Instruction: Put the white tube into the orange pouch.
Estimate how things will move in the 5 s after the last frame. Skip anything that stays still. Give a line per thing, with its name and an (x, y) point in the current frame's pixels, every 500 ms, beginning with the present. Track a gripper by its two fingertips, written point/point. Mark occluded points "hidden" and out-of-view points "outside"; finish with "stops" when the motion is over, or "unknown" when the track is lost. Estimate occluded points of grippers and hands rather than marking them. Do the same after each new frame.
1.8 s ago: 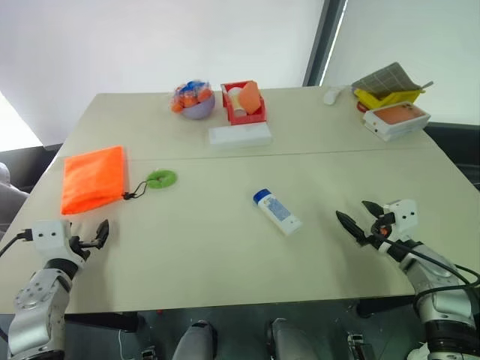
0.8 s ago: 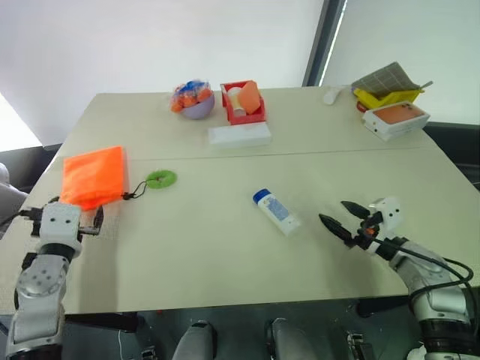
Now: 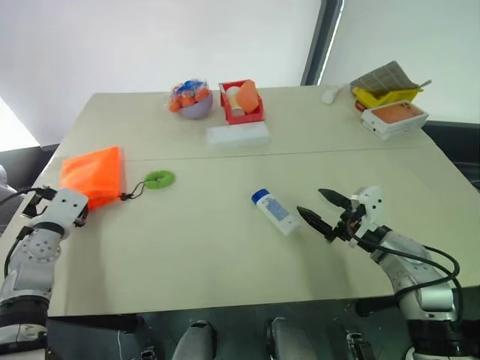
orange drawstring pouch: (91, 180) (92, 179) (92, 179) (112, 172) (166, 175) (187, 193) (187, 201) stops
white tube with blue cap: (277, 212) (277, 212) (277, 212) (277, 212) (277, 212) (277, 212) (277, 212) (276, 211) (244, 215) (227, 222) (214, 218)
green drawstring pull ring: (161, 179) (161, 179) (161, 179) (161, 179) hidden (203, 182) stops
left gripper: (63, 191)/(89, 205) (66, 192)/(90, 205) (73, 195)/(86, 202) (118, 191)/(123, 194) (176, 164)/(181, 168) (181, 177)/(186, 180) (183, 196)/(188, 199) (192, 198)/(197, 200) (182, 196)/(186, 198) (185, 196)/(190, 198) (196, 199)/(201, 202)
right gripper: (296, 206)/(317, 190) (271, 225)/(287, 199) (258, 231)/(272, 202) (259, 227)/(275, 200) (264, 224)/(282, 199) (271, 222)/(290, 201) (274, 224)/(292, 208) (276, 225)/(292, 212) (250, 230)/(262, 212) (234, 237)/(245, 216) (222, 231)/(231, 211)

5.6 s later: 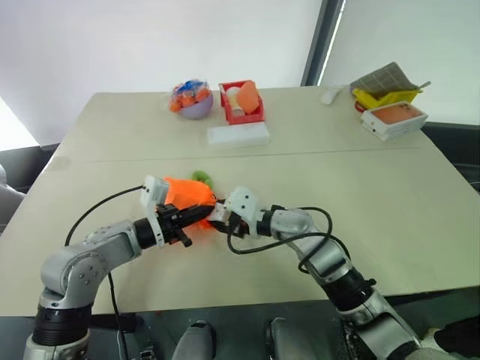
orange drawstring pouch: (187, 202) (188, 211) (178, 219) (176, 222) (176, 223) (175, 221) (175, 220) (175, 222) (175, 225) (181, 225) (182, 224)
white tube with blue cap: (199, 210) hidden (177, 222) (176, 224) (175, 226) (174, 224) (174, 223) (174, 225) (175, 224) hidden hidden
green drawstring pull ring: (201, 182) (201, 182) (203, 190) (202, 194) (201, 195) (202, 194) (204, 193) (201, 193) (202, 190) (244, 179) (261, 174)
left gripper: (211, 205)/(215, 207) (210, 216)/(214, 219) (175, 240)/(180, 243) (168, 237)/(177, 246) (165, 227)/(178, 238) (156, 215)/(171, 224) (150, 213)/(166, 220) (148, 225)/(164, 233) (153, 227)/(168, 237) (167, 211)/(183, 222) (204, 195)/(217, 213)
right gripper: (206, 220)/(213, 201) (192, 231)/(194, 212) (210, 233)/(219, 204) (208, 210)/(220, 192) (204, 194)/(213, 188) (226, 196)/(226, 187) (222, 190)/(228, 178) (199, 194)/(211, 184) (199, 197)/(205, 190) (241, 185)/(245, 181) (258, 179)/(263, 176)

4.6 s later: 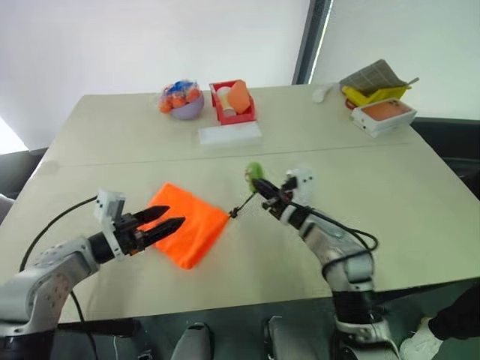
green drawstring pull ring: (255, 176) (263, 173) (258, 174) (256, 173) (254, 171) (253, 171) (251, 171) (252, 171) (252, 172) (272, 164) (301, 173)
left gripper: (170, 207)/(186, 218) (212, 192)/(225, 211) (229, 201)/(240, 225) (232, 203)/(243, 226) (235, 204)/(245, 224) (238, 209)/(241, 216) (239, 210)/(241, 215) (241, 211)/(243, 216) (243, 211)/(246, 217) (228, 221)/(231, 227) (215, 232)/(217, 238)
right gripper: (251, 182)/(256, 178) (260, 178)/(265, 175) (256, 180)/(260, 177) (254, 179)/(258, 176) (252, 177)/(256, 174) (251, 176)/(255, 173) (249, 177)/(254, 174) (249, 177)/(254, 174) (250, 178)/(254, 175) (269, 168)/(273, 166) (303, 175)/(306, 169)

